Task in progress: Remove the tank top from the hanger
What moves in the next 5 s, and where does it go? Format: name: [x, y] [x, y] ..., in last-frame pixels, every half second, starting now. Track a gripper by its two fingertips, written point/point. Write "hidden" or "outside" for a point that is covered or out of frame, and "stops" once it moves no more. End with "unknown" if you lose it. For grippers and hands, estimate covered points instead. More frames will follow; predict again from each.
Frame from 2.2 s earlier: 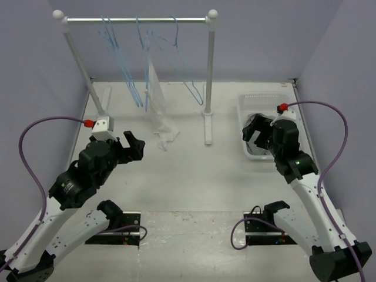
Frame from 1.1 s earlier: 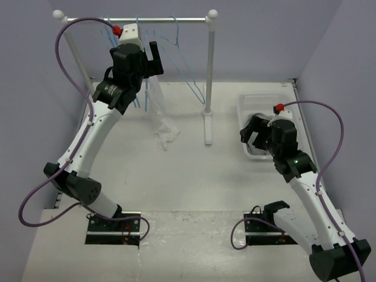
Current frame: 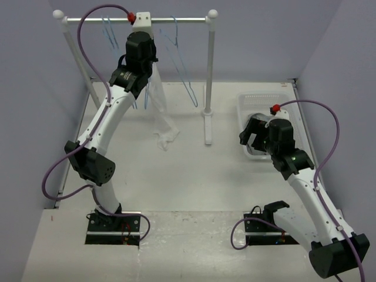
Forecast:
white tank top: [162, 112] [158, 118] [157, 134] [159, 157] [158, 158] [159, 155] [167, 152] [170, 159] [169, 160] [168, 161] [166, 164]
blue wire hanger: [147, 65] [144, 90] [146, 124] [152, 155] [152, 157] [151, 156] [153, 153] [156, 139] [160, 121] [162, 111] [155, 103]
robot's left gripper: [145, 46]/[145, 46] [143, 53]/[143, 53] [151, 112]/[151, 112] [155, 141]/[155, 141] [154, 143]/[154, 143] [150, 144]/[150, 144] [155, 148]/[155, 148] [151, 131]/[151, 131] [156, 115]/[156, 115] [157, 106]/[157, 106] [149, 99]/[149, 99]
robot's right gripper: [241, 134]/[261, 139] [241, 135]/[261, 139] [220, 150]/[239, 146] [183, 159]/[198, 148] [167, 141]/[171, 137] [179, 131]/[180, 131] [198, 108]/[198, 108] [190, 148]/[190, 148] [177, 174]/[183, 158] [162, 180]/[166, 161] [153, 161]/[153, 160]

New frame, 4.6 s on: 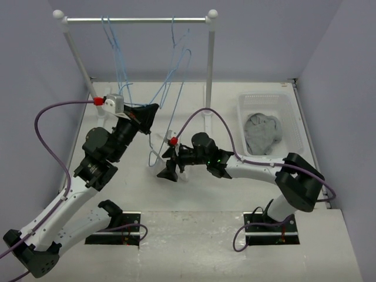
white tank top: [167, 162] [166, 165] [165, 175] [165, 181] stops
blue wire hanger: [162, 108] [153, 102] [147, 99] [143, 97] [136, 92] [143, 83] [141, 65] [141, 62] [141, 63] stops
blue wire hanger: [117, 63] [117, 63] [117, 63] [117, 63] [117, 63] [117, 63] [117, 63] [117, 63] [116, 63] [116, 63] [103, 60]
blue wire hanger: [123, 62] [123, 62] [123, 62] [123, 62] [123, 62] [123, 62] [123, 62] [122, 62] [121, 62] [121, 62] [110, 60]
robot's left gripper: [157, 104]/[157, 104] [146, 98]/[146, 98] [143, 97]/[143, 97] [138, 90]/[138, 90] [131, 86]/[131, 86] [144, 75]/[144, 75] [139, 47]/[139, 47] [144, 36]/[144, 36] [140, 37]/[140, 37] [139, 48]/[144, 49] [123, 52]/[148, 53]
robot's right gripper: [157, 175]/[162, 157] [153, 158]/[153, 157] [153, 162]/[153, 162] [164, 166]/[178, 152] [176, 157]/[195, 147] [193, 154]/[213, 148] [201, 151]/[222, 147] [206, 149]/[228, 145] [206, 150]/[228, 146] [206, 150]/[228, 146] [203, 151]/[224, 145]

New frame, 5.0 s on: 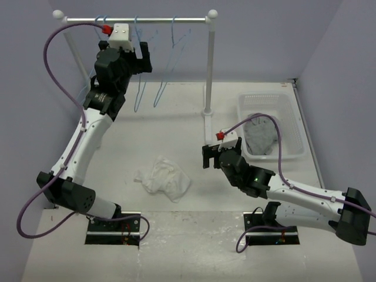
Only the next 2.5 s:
white tank top: [164, 179] [164, 179] [163, 181] [194, 165] [225, 148] [257, 131]
blue wire hanger: [110, 60] [113, 59] [116, 60] stops
robot's left gripper: [123, 52]/[148, 53] [119, 96]/[144, 96] [120, 128]/[142, 128] [126, 129]/[147, 131] [130, 125]/[151, 127] [128, 124]/[149, 125]
robot's right gripper: [203, 151]/[224, 145] [177, 169]/[192, 153] [165, 183]/[172, 171] [191, 132]/[192, 132] [276, 84]/[277, 84] [257, 117]/[277, 123]

